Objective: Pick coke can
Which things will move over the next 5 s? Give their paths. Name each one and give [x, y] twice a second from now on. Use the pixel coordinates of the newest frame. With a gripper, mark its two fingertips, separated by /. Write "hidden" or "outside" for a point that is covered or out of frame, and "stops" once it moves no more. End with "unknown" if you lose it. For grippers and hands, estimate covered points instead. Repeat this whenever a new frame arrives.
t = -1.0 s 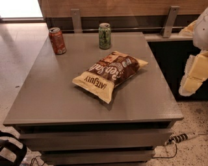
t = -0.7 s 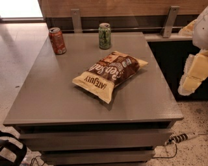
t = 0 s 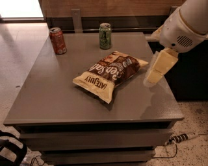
robot gripper: [148, 85]/[152, 36] [126, 79]/[136, 36] [110, 69]/[125, 30] [98, 65]/[115, 26] [94, 63]/[111, 25] [82, 57]/[98, 25] [71, 52]/[92, 24] [65, 51]/[85, 26] [58, 50]/[77, 27] [54, 48]/[72, 27] [49, 47]/[67, 28]

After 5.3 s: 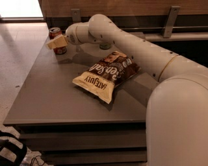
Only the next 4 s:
red coke can: [58, 41] [58, 41] [58, 41] [57, 41] [56, 41] [55, 42] [54, 37] [52, 31] [51, 23]
robot gripper: [47, 46]/[64, 28] [44, 46]/[60, 29] [43, 45]/[58, 29] [44, 42]/[56, 31] [46, 40]/[53, 33] [45, 40]/[53, 33] [44, 35]/[51, 29] [42, 29]/[50, 22] [41, 21]/[49, 14]

